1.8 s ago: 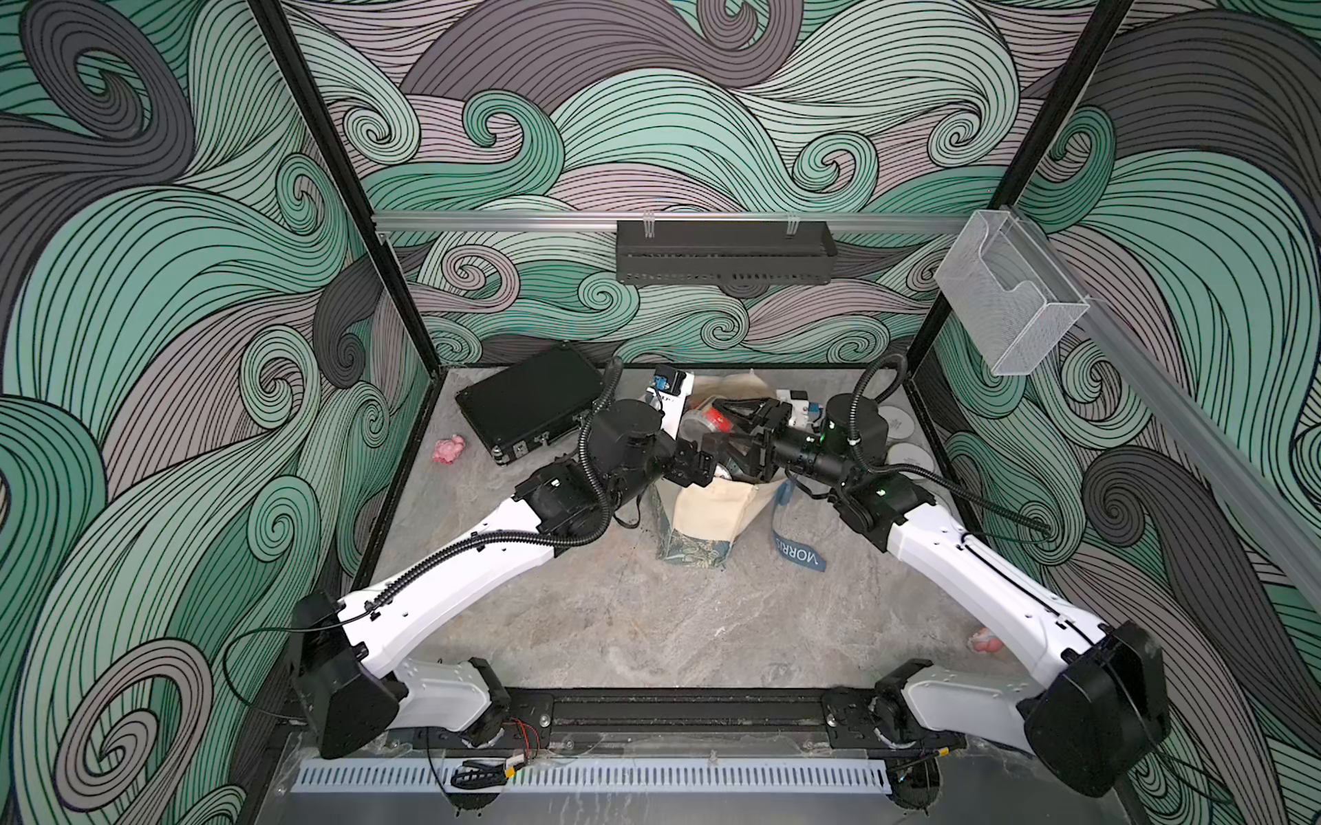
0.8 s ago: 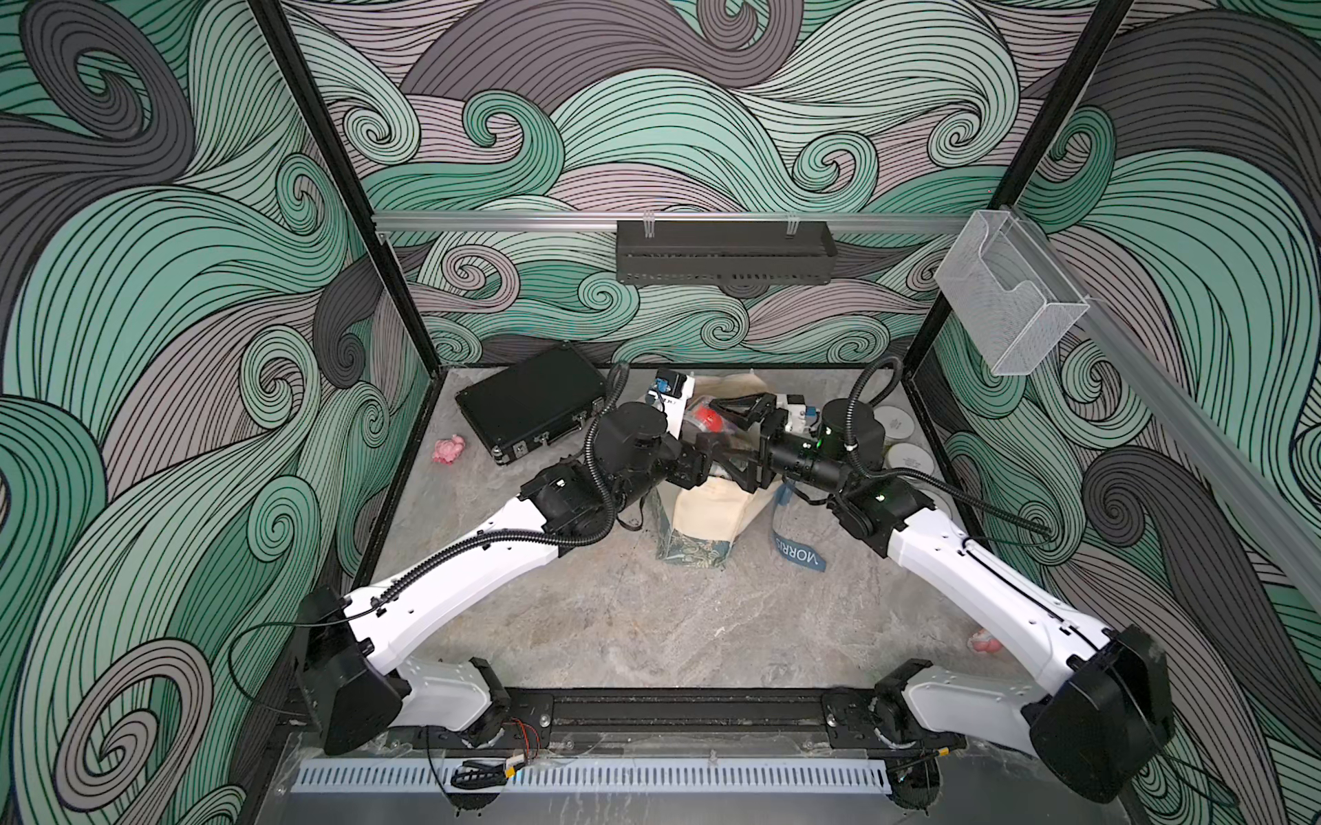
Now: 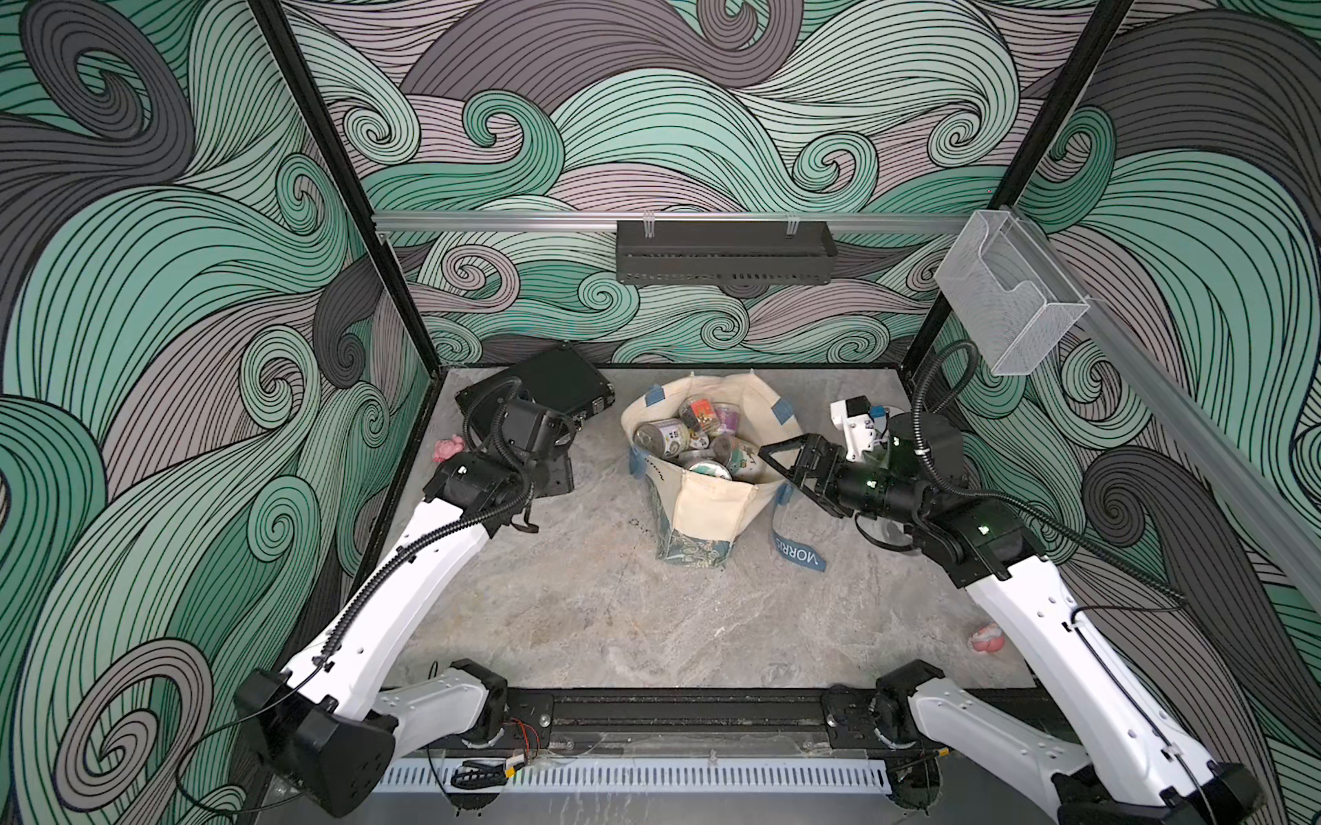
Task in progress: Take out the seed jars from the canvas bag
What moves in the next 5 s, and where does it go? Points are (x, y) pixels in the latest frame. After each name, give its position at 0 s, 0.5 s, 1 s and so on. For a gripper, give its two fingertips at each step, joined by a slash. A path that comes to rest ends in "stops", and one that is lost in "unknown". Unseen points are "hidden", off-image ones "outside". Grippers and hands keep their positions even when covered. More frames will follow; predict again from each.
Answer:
small clear seed jar with red label: hidden (493, 489) (488, 502) (483, 513) (481, 515) (481, 516) hidden hidden hidden hidden hidden
large seed jar with red, white and teal label: (737, 458) (737, 458) (737, 458) (737, 458) (737, 458) (737, 458) hidden hidden (720, 478) stops
robot's left gripper: (520, 471)/(561, 464) (480, 495)/(518, 482) (469, 518)/(505, 503) (467, 529)/(502, 510) (454, 512)/(503, 484) (554, 417)/(602, 404) (599, 439)/(640, 431) (621, 447)/(661, 446) stops
robot's right gripper: (761, 452)/(789, 476) (771, 475)/(811, 485) (769, 482)/(809, 488) (765, 482)/(806, 489) (761, 475)/(802, 482) (733, 441)/(766, 448) (674, 476)/(694, 475) (660, 479)/(694, 474) (691, 430)/(735, 429) (685, 431)/(728, 428) (686, 430)/(712, 429)

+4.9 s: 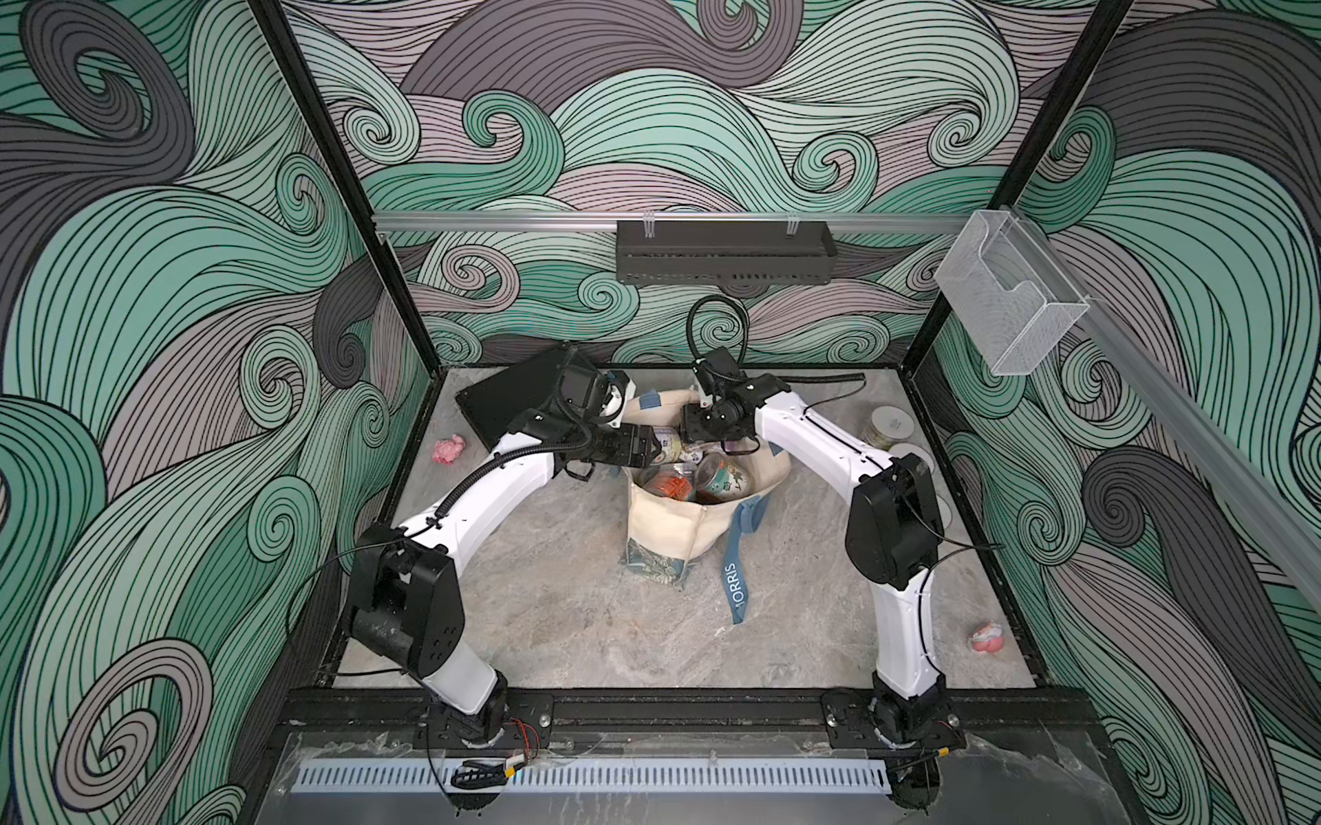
small clear seed jar with red label: hidden hidden (708, 406) (720, 410) (710, 426) (700, 440) (691, 449) (687, 452) (685, 452) (646, 448) (561, 455)
robot's left gripper: (620, 445)/(660, 450) (619, 443)/(659, 448) (615, 435)/(660, 441) (634, 409)/(673, 413) (660, 422)/(689, 409) (667, 443)/(692, 431) (675, 453)/(701, 441) (678, 457)/(698, 450) (674, 457)/(696, 450) (632, 435)/(656, 428) (538, 440)/(564, 426)
robot's right gripper: (684, 430)/(714, 429) (691, 416)/(715, 415) (699, 413)/(723, 408) (723, 423)/(746, 410) (706, 453)/(728, 431) (698, 467)/(718, 442) (685, 475)/(705, 449) (684, 474)/(704, 449) (681, 476)/(712, 440) (697, 475)/(739, 434) (717, 486)/(762, 449)

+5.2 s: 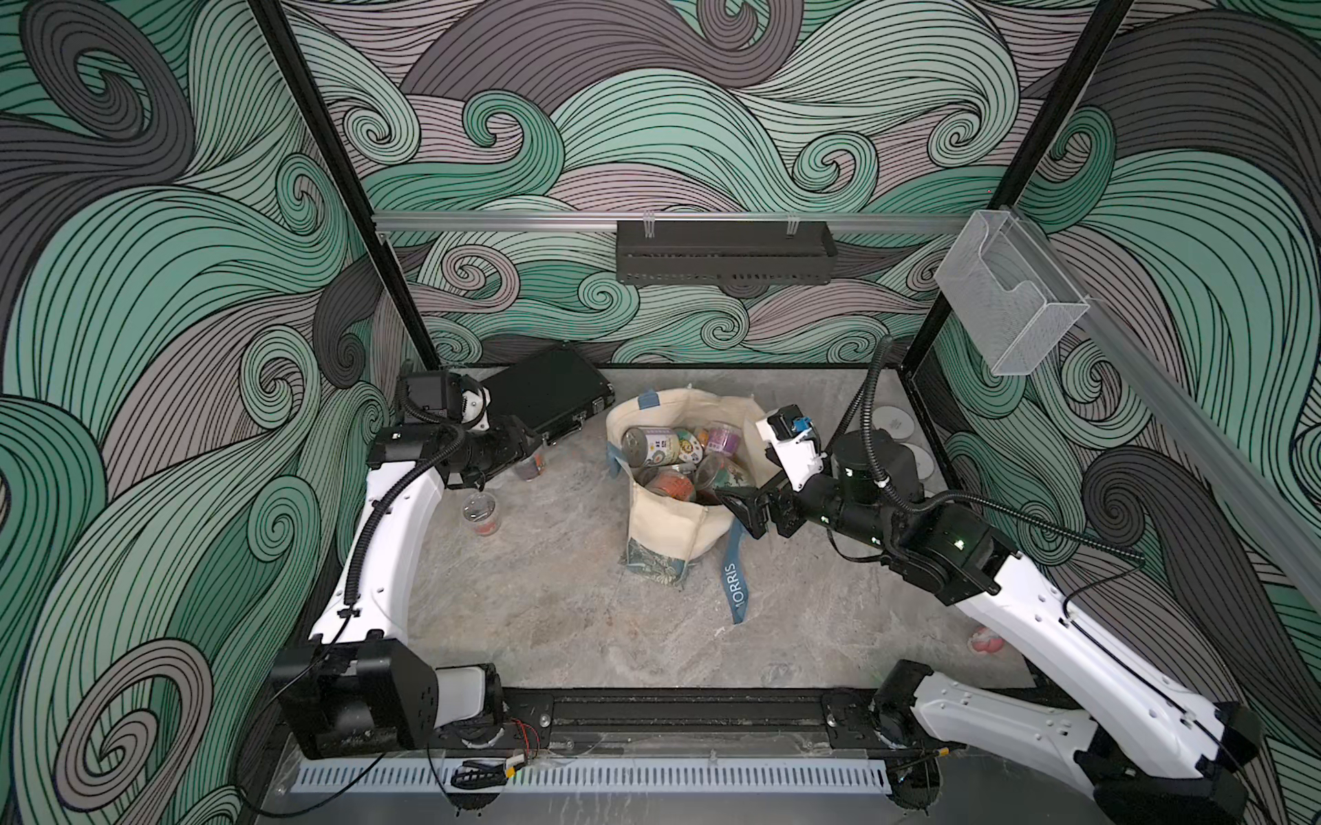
robot's left gripper: (513, 459)/(540, 442) (505, 475)/(531, 457) (510, 476)/(534, 458) (510, 476)/(534, 458) (495, 488)/(534, 459) (510, 422)/(552, 394) (586, 424)/(624, 417) (611, 437)/(631, 435) (637, 444)/(641, 444) (646, 446)/(648, 447) (650, 448)/(652, 448)
robot's right gripper: (721, 490)/(765, 454) (726, 495)/(769, 461) (727, 498)/(770, 464) (725, 499)/(767, 465) (724, 500)/(766, 466) (713, 458)/(752, 440) (684, 439)/(714, 434) (659, 433)/(694, 444) (660, 431)/(689, 457) (661, 410)/(680, 447) (664, 420)/(690, 451)

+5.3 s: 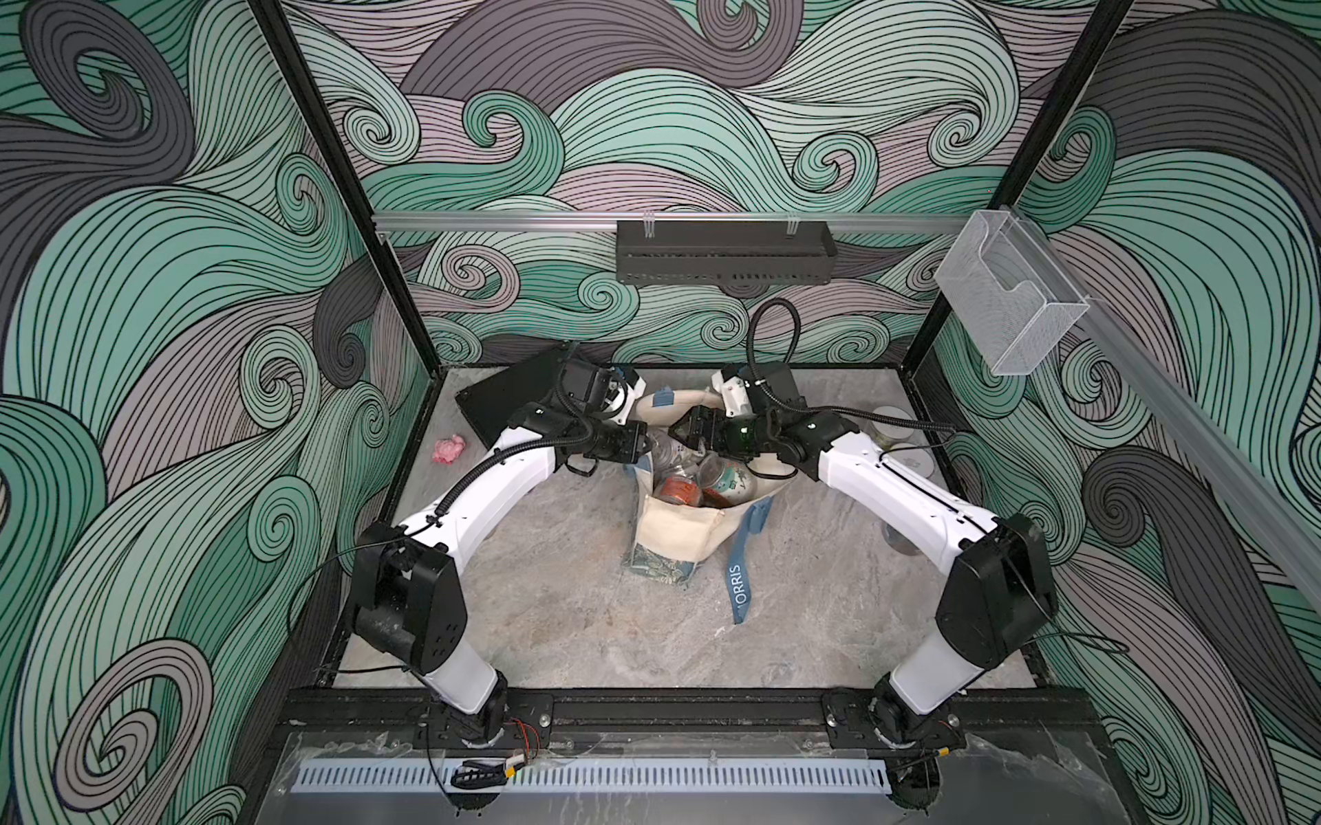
large seed jar with purple and white label: (669, 450) (669, 445) (671, 443) (699, 437) (696, 436) (692, 438) (722, 418) (799, 410) (850, 443) (842, 452) (835, 460)
robot's right gripper: (670, 431)/(705, 442) (658, 444)/(688, 441) (688, 434)/(706, 432) (734, 425)/(759, 426) (704, 422)/(750, 426) (693, 431)/(732, 439) (705, 415)/(737, 422) (810, 401)/(848, 411) (839, 449)/(879, 462) (831, 451)/(868, 461) (830, 432)/(880, 447)

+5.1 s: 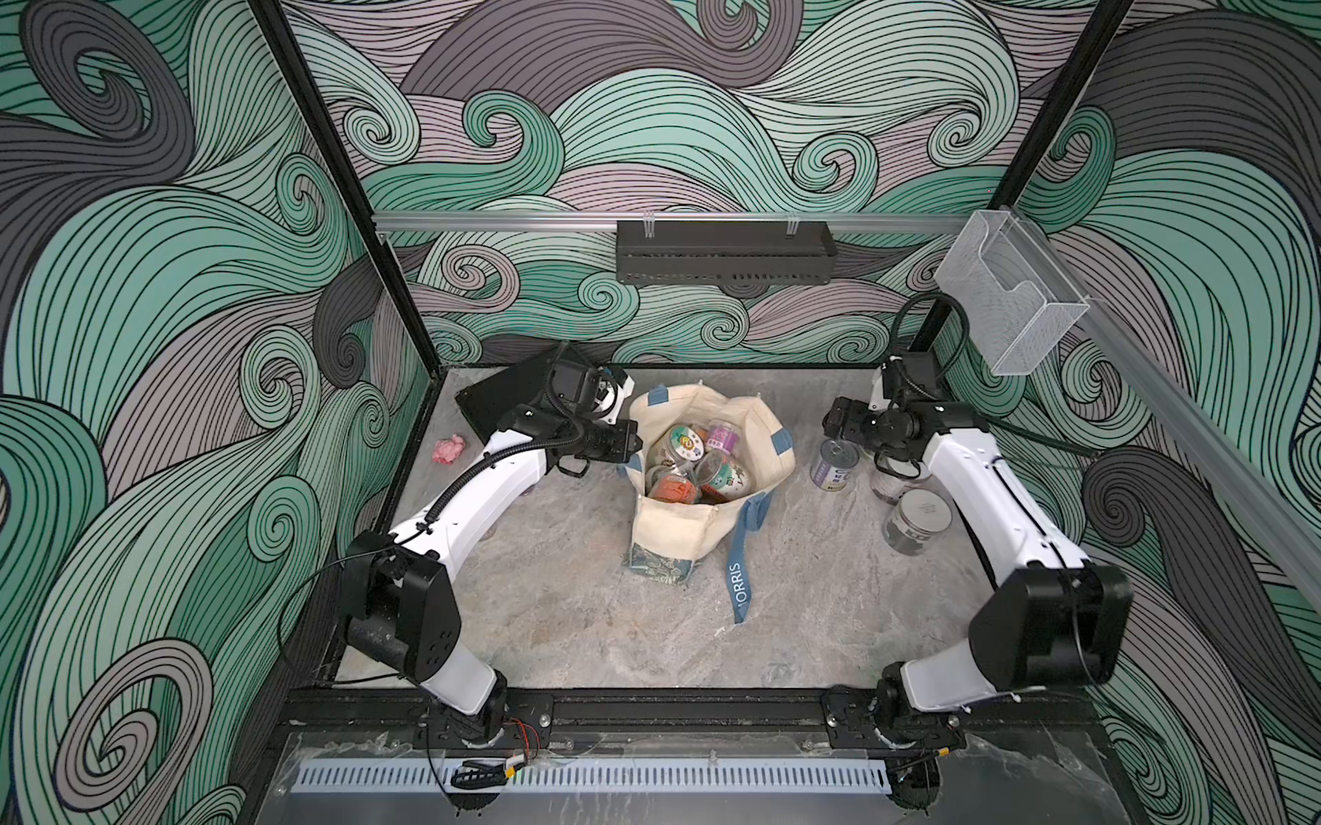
large seed jar with red, white and teal label: (722, 476) (722, 476) hidden (717, 504) (724, 509) (724, 509) (722, 504) (721, 495) (725, 461) (729, 427) (732, 401)
seed jar with orange label: (673, 489) (673, 489) (660, 483) (669, 497) (675, 505) (674, 504) (671, 498) (668, 491) (663, 483) (657, 474) (652, 470)
robot's left gripper: (637, 444)/(640, 444) (637, 445)/(640, 445) (642, 414)/(645, 414) (669, 439)/(672, 440) (670, 441)/(673, 443) (667, 440)/(670, 441) (657, 434)/(660, 435) (649, 429)/(652, 430) (640, 425)/(643, 426) (610, 419)/(614, 419) (580, 421)/(618, 409)
robot's right gripper: (827, 423)/(875, 439) (725, 472)/(757, 474) (658, 528)/(686, 520) (713, 479)/(752, 477) (707, 491)/(745, 488) (718, 505)/(762, 485) (705, 503)/(746, 482) (701, 493)/(734, 475) (710, 451)/(747, 437) (730, 407)/(758, 418) (743, 373)/(745, 402)

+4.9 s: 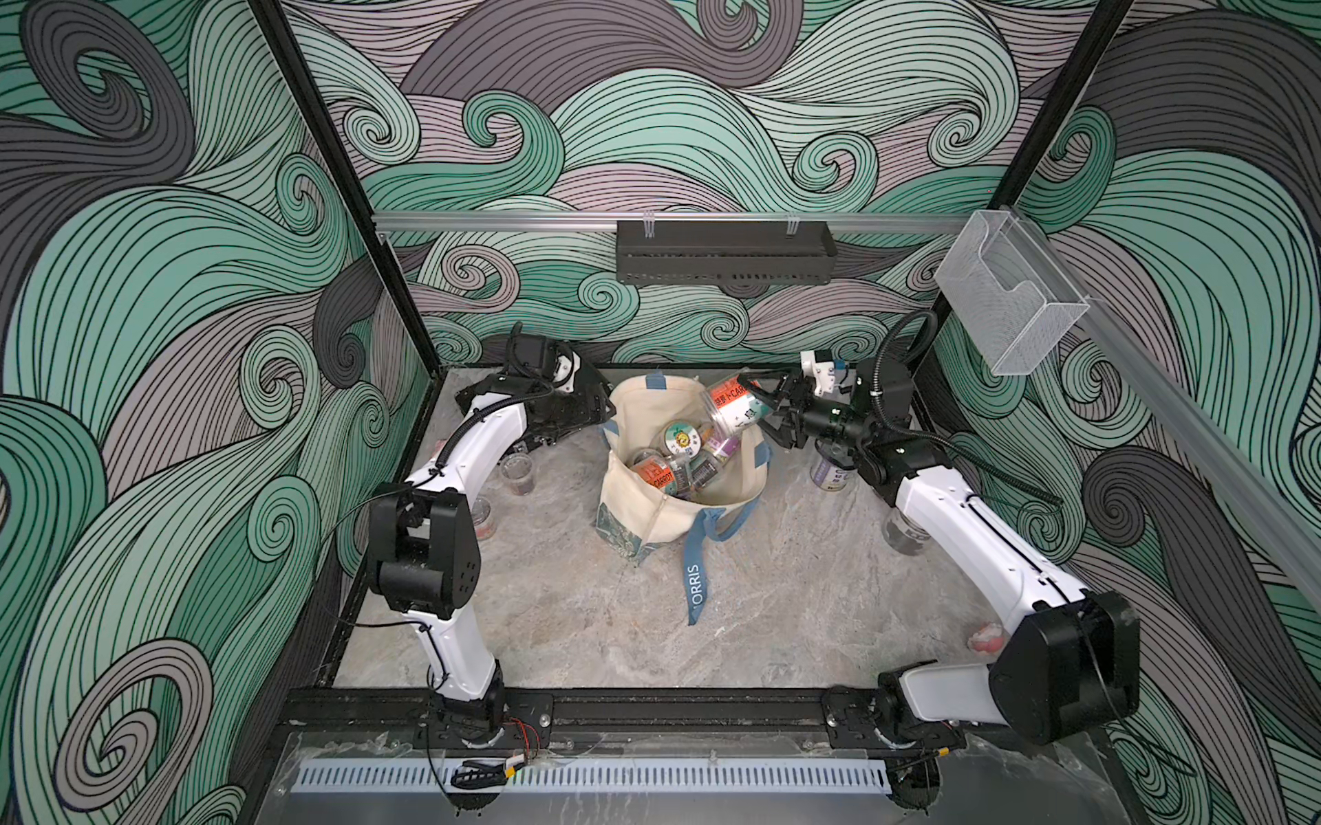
large seed jar with red, white and teal label: (733, 404) (729, 386) (698, 388) (680, 394) (669, 400) (664, 402) (642, 410) (574, 470) (561, 520) (680, 551) (786, 549)
robot's left gripper: (581, 421)/(616, 411) (585, 395)/(624, 386) (636, 395)/(672, 405) (641, 398)/(675, 411) (644, 399)/(672, 410) (643, 403)/(672, 413) (610, 415)/(648, 421) (534, 480)/(583, 476) (522, 526)/(573, 518) (633, 541)/(686, 551) (768, 537)/(819, 555)
robot's right gripper: (741, 382)/(747, 410) (745, 363)/(738, 397) (714, 365)/(704, 403) (690, 374)/(680, 413) (682, 378)/(672, 416) (682, 376)/(672, 424) (728, 388)/(730, 428) (755, 430)/(777, 450) (770, 459)/(805, 472) (846, 458)/(900, 477) (959, 464)/(1026, 501)

